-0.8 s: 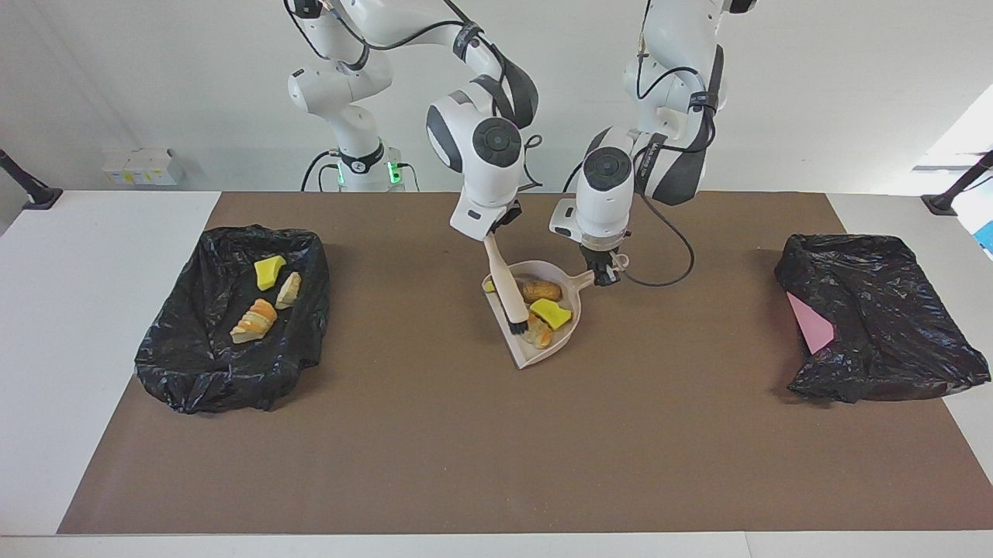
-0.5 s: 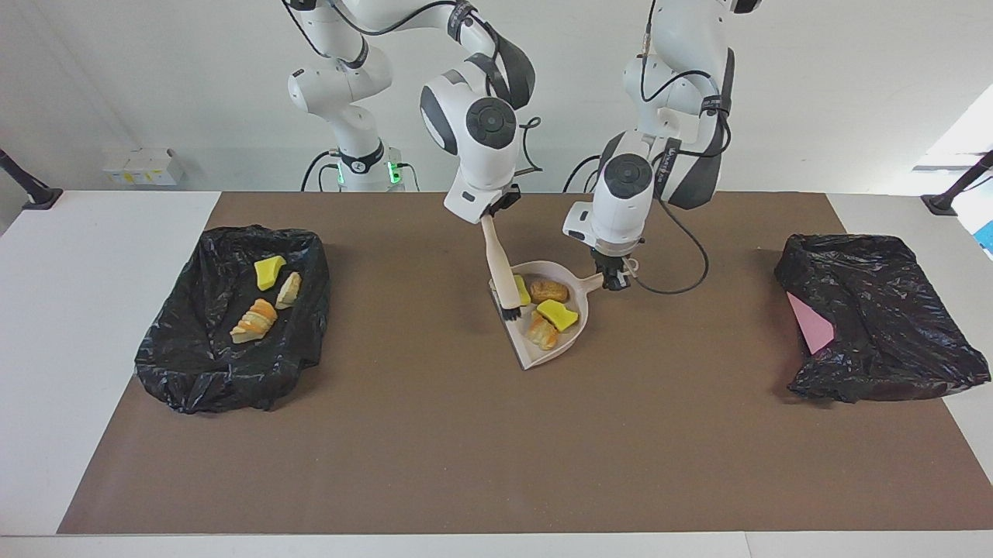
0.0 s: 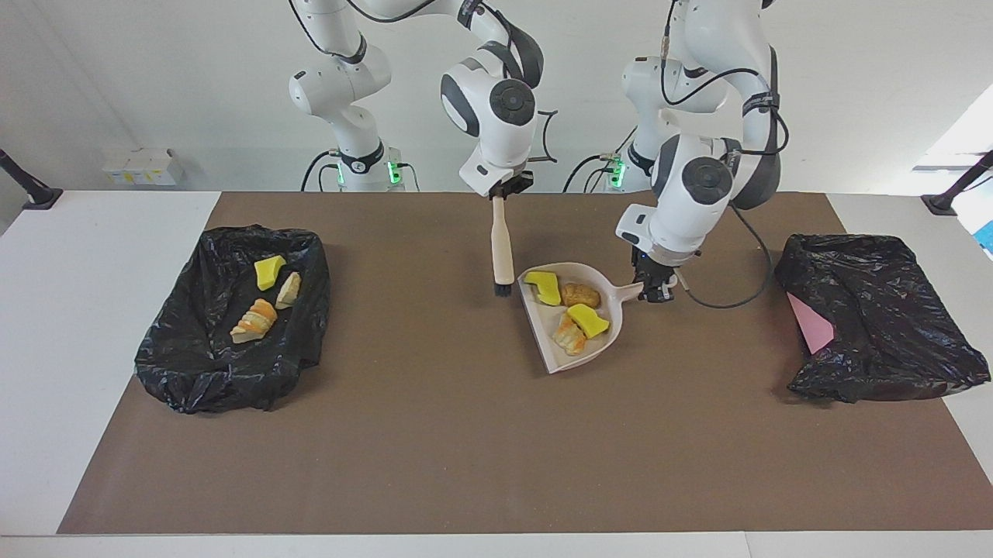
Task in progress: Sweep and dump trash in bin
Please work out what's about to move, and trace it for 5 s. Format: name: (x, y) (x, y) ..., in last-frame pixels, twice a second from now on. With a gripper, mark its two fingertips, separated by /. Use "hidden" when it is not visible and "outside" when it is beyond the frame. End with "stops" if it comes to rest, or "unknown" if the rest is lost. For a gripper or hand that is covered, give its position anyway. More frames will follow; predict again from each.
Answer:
wooden-handled brush: (501, 245) (517, 236) (528, 232) stops
pale pink dustpan: (573, 313) (655, 311) (745, 302) (837, 284) (899, 276) (942, 270) (950, 263) (897, 268) (791, 290) (687, 311) (601, 340)
notched yellow sponge piece: (543, 285) (623, 281) (709, 272) (791, 258) (832, 254) (853, 259) (853, 265) (853, 265) hidden (853, 265) (853, 265)
oblong yellow sponge piece: (588, 319) (672, 318) (764, 308) (852, 288) (903, 283) (926, 288) (917, 311) (909, 327) stops
brown bread roll: (579, 295) (660, 292) (748, 282) (831, 264) (873, 259) (889, 283) (884, 305) stops
golden croissant piece: (569, 333) (653, 331) (746, 322) (838, 306) (885, 301) (876, 313) (846, 327) stops
robot's left gripper: (634, 285)/(640, 297) (724, 294)/(731, 307) (820, 274)/(828, 287) (903, 241)/(915, 253) (985, 225)/outside outside outside outside (866, 234)/(878, 247) (742, 249)/(754, 260) (629, 265)/(644, 271)
robot's right gripper: (491, 198)/(502, 198) (505, 192)/(515, 192) (524, 195)/(534, 195) (522, 197)/(532, 197) (520, 197)/(533, 197) (518, 201)/(541, 202) (480, 212)/(519, 213) (384, 242)/(429, 236) (287, 230)/(342, 224) (227, 207)/(284, 210) (230, 195)/(285, 202)

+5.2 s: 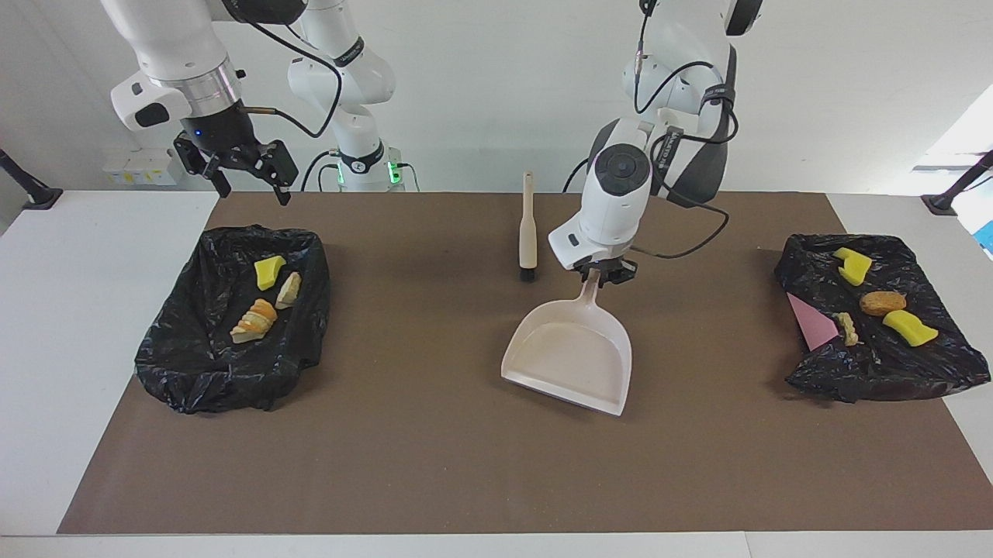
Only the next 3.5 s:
pale pink dustpan: (569, 353) (541, 369) (531, 372) stops
robot's left gripper: (586, 280)/(600, 284) (534, 306)/(548, 308) (549, 306)/(592, 309) (624, 322)/(670, 323) (710, 318)/(761, 320) (762, 268)/(816, 267) (774, 222)/(828, 220) (772, 216)/(825, 214)

